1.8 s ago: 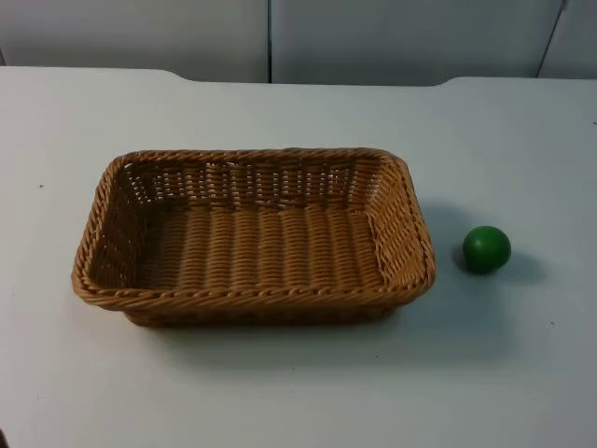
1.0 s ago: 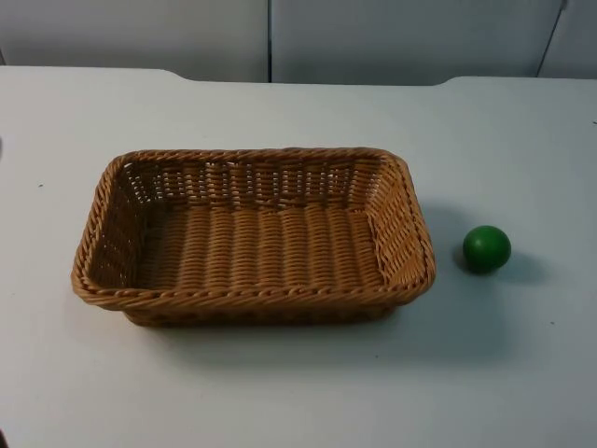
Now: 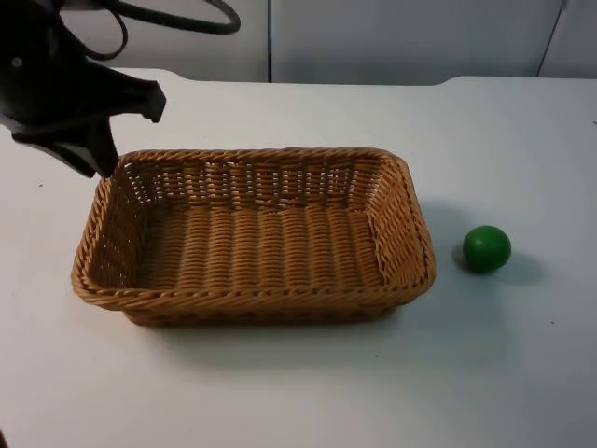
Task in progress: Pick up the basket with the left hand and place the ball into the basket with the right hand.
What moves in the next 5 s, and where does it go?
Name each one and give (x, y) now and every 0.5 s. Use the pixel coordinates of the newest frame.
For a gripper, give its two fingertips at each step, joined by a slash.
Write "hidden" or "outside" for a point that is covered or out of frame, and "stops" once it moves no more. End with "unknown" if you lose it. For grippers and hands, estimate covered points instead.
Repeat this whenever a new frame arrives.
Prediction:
brown wicker basket: (254, 235) (254, 235) (251, 235) (248, 235) (245, 220) (237, 196) (243, 184) stops
robot's left gripper: (111, 172)/(123, 172) (96, 174)/(147, 181) (94, 205)/(144, 215) (112, 246)/(138, 249) (122, 241)/(136, 239) (87, 206)/(98, 202) (105, 201)/(116, 196) stops

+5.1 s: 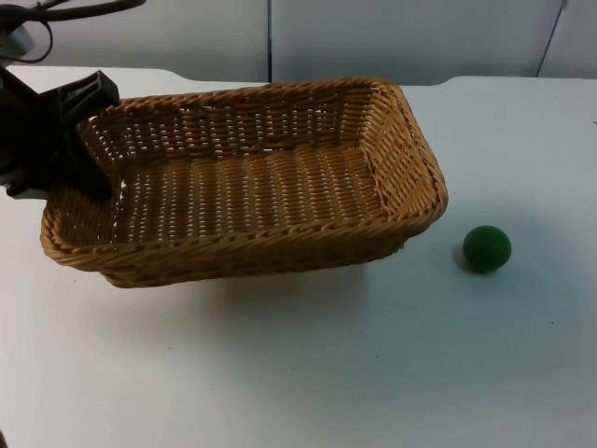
brown wicker basket: (246, 181) (246, 181) (246, 181) (246, 181) (243, 178) (230, 169) (229, 168) (236, 174) (255, 198) stops
green ball: (486, 249) (486, 249) (486, 249) (486, 249) (486, 249) (487, 246) (490, 148) (407, 16) (256, 106) (261, 150) (266, 194)
robot's left gripper: (105, 201)/(115, 196) (105, 201)/(115, 196) (105, 201)/(115, 196) (105, 201)/(115, 196) (103, 199)/(113, 193) (93, 187)/(104, 181) (91, 184)/(102, 179) (97, 191)/(107, 185) (114, 211)/(124, 206) stops
robot's right gripper: outside outside outside (505, 216)/(571, 216) (460, 246)/(520, 245) (470, 259)/(508, 259) (472, 164)/(510, 160) (384, 28)/(421, 18) (229, 104)/(264, 89) (231, 181)/(265, 167) (239, 210)/(271, 195)

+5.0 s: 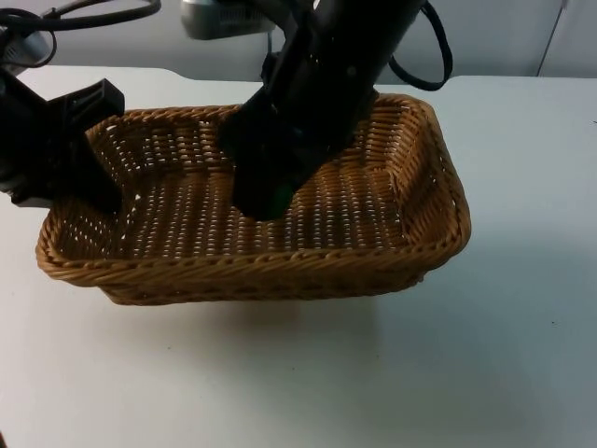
brown wicker basket: (256, 199) (256, 200) (256, 201) (254, 200) (243, 209) (241, 226) (242, 244) (243, 259) stops
green ball: (266, 194) (259, 201) (258, 202) (261, 191) (246, 217) (241, 238) (238, 256) (235, 270) (228, 269) (222, 267) (223, 267)
robot's left gripper: (115, 213)/(126, 208) (115, 213)/(126, 208) (115, 213)/(126, 208) (115, 213)/(126, 208) (110, 207)/(121, 202) (113, 259)/(128, 254) (107, 216)/(157, 200) (21, 44)/(21, 44) outside outside outside
robot's right gripper: (239, 210)/(271, 195) (234, 203)/(267, 187) (233, 150)/(280, 134) outside outside outside outside outside outside outside outside

